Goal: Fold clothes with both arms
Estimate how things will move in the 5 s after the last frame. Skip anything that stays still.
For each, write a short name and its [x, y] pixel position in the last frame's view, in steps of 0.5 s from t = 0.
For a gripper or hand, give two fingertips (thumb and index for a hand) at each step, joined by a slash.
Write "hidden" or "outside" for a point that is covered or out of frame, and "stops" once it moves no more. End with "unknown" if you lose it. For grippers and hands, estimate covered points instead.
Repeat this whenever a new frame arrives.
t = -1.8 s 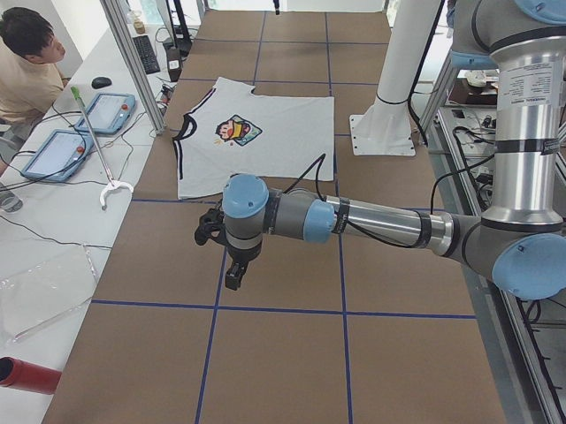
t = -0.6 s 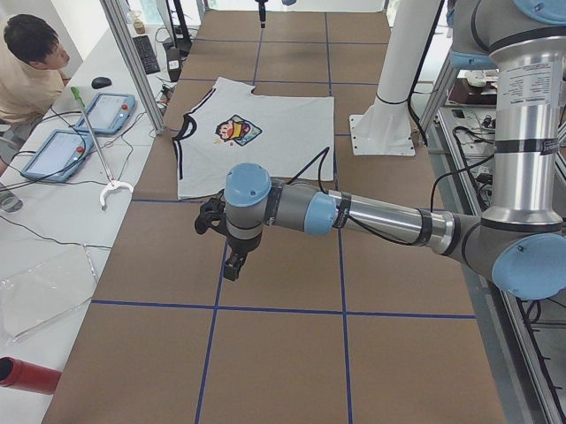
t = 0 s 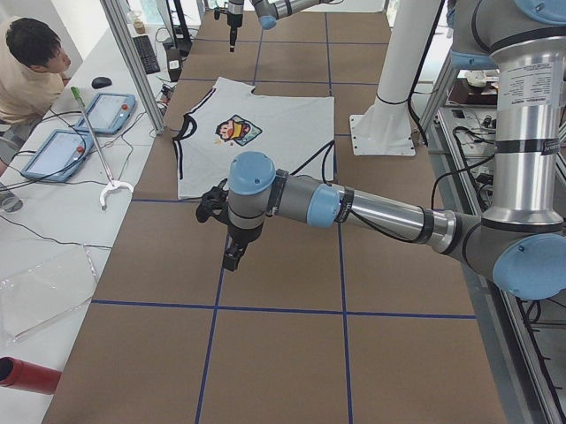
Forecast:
robot's left gripper: [233, 267]/[249, 239] [232, 262]/[249, 235] [231, 260]/[248, 233] [231, 260]/[248, 234] [231, 258]/[248, 232] [231, 257]/[249, 231] [231, 257]/[249, 230] [231, 254]/[249, 228] [233, 252]/[250, 226] stops
robot's right gripper: [234, 52]/[235, 45] [220, 68]/[223, 61] [218, 79]/[221, 71] [217, 81]/[220, 75] [217, 81]/[219, 77] [217, 81]/[219, 77] [218, 78]/[218, 78] [217, 86]/[217, 86] [210, 99]/[210, 99] [208, 99]/[208, 99] [204, 98]/[209, 93]

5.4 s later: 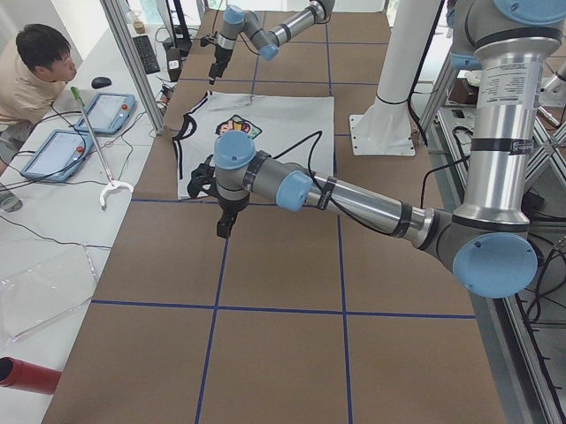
robot's left gripper: [227, 234]/[239, 208] [204, 212]/[214, 189] [188, 203]/[197, 182] [178, 197]/[185, 179] [179, 198]/[183, 188] [180, 198]/[183, 190] [182, 195]/[183, 193] [180, 183]/[180, 183] [193, 153]/[193, 152] stops
robot's right gripper: [212, 85]/[220, 78] [237, 65]/[243, 61] [249, 57]/[255, 54] stops

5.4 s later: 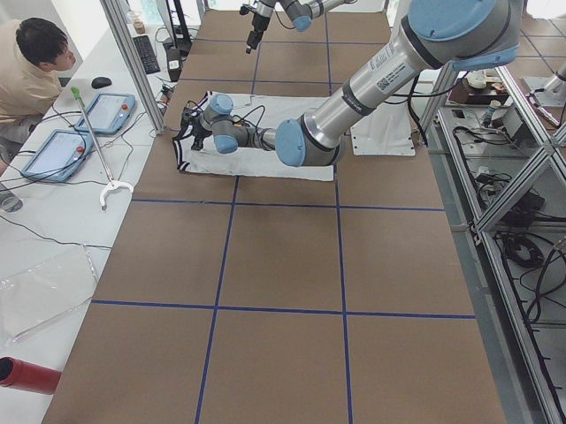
robot's left gripper: [193, 147]/[195, 137] [207, 133]/[209, 118] [236, 128]/[239, 112] [261, 126]/[263, 108] [269, 130]/[269, 110] stops
robot's right gripper: [248, 54]/[254, 51] [248, 57]/[256, 54] [275, 72]/[284, 67] [308, 90]/[318, 84] [327, 99]/[337, 93] [329, 100]/[339, 95] [328, 101]/[337, 96] [327, 101]/[336, 97] [328, 102]/[335, 97] [329, 101]/[334, 98] [332, 99]/[332, 99]

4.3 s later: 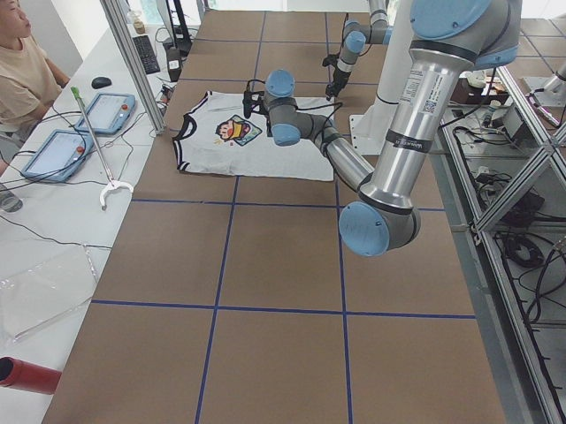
robot's left gripper: [269, 133]/[269, 112] [269, 132]/[269, 112] [275, 141]/[273, 121] [300, 156]/[294, 138] [320, 171]/[313, 155] [329, 184]/[322, 169] [329, 185]/[322, 171] [331, 182]/[326, 171] [332, 181]/[329, 174] [332, 172]/[332, 172] [345, 156]/[345, 156]
robot's right gripper: [328, 101]/[335, 97] [331, 100]/[332, 100] [330, 96]/[330, 96] [327, 93]/[327, 93] [326, 93]/[327, 93] [326, 93]/[327, 93] [326, 93]/[326, 93] [326, 93]/[326, 93] [326, 93]/[326, 93] [326, 93]/[326, 93] [333, 89]/[333, 89]

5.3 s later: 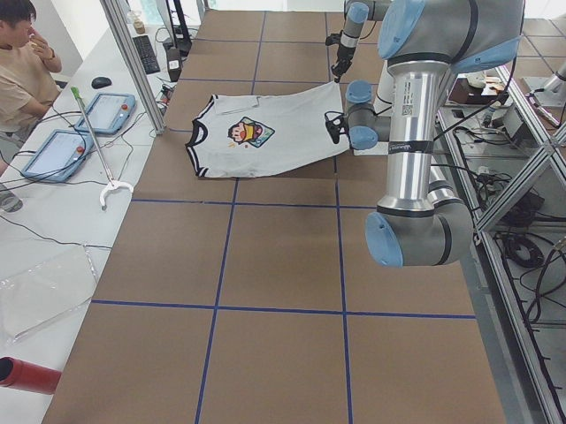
white printed T-shirt: [267, 132] [257, 134] [249, 135] [244, 136] [238, 136] [234, 137] stops
hand on the right: [30, 40]/[31, 31] [35, 49]/[33, 48] [40, 58]/[37, 63] [47, 66]/[46, 72] [54, 74]/[55, 80] [58, 79]/[61, 87] outside outside outside outside outside
robot's left gripper: [351, 147]/[351, 147] [323, 144]/[323, 144] [274, 148]/[273, 148] [242, 160]/[242, 160] [218, 166]/[218, 166] [210, 173]/[210, 173] [198, 174]/[198, 168] [191, 174]/[192, 167] [196, 170]/[197, 163] [199, 168]/[200, 156] [199, 169]/[201, 156]
robot's right gripper: [336, 84]/[336, 83] [316, 79]/[317, 79] [278, 80]/[278, 80] [245, 78]/[245, 77] [229, 82]/[229, 82] [224, 90]/[224, 90] [219, 90]/[222, 88] [220, 85]/[226, 83] [244, 92]/[252, 90] [260, 97]/[269, 94] [267, 101]/[275, 99]

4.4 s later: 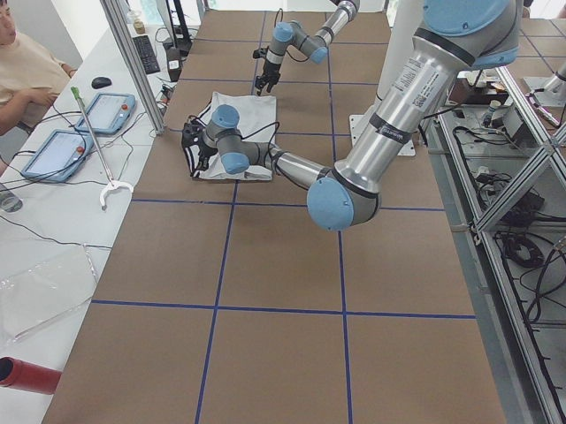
white printed T-shirt: [233, 137] [233, 137] [233, 137] [233, 137] [251, 131] [269, 124] [284, 121] [297, 119] [311, 116] stops
hand on the left: [51, 92]/[58, 97] [57, 87]/[63, 93] [63, 83]/[69, 88] [69, 78]/[75, 83] [69, 79]/[75, 84] [69, 80]/[75, 85] [70, 81]/[77, 85] [73, 82]/[79, 86] stops
hand on the right: outside outside outside [71, 75]/[78, 80] [71, 75]/[78, 80] [71, 75]/[78, 80] [73, 75]/[80, 78] [75, 75]/[83, 76] [78, 74]/[87, 73] stops
robot's left gripper: [199, 168]/[200, 156] [199, 169]/[201, 156] [198, 169]/[200, 156] [198, 169]/[200, 156] [199, 165]/[201, 153] [216, 149]/[217, 134] [248, 136]/[247, 114] [274, 141]/[269, 121] [299, 147]/[291, 129] [314, 156]/[305, 141] [315, 159]/[309, 148]
robot's right gripper: [259, 96]/[268, 93] [266, 101]/[275, 98] [269, 101]/[275, 99] [272, 99]/[273, 99] [284, 90]/[284, 90] [316, 88]/[317, 88] [352, 87]/[352, 87] [371, 83]/[372, 82] [333, 80]/[341, 73] [301, 72]/[313, 67] [298, 73]/[310, 67]

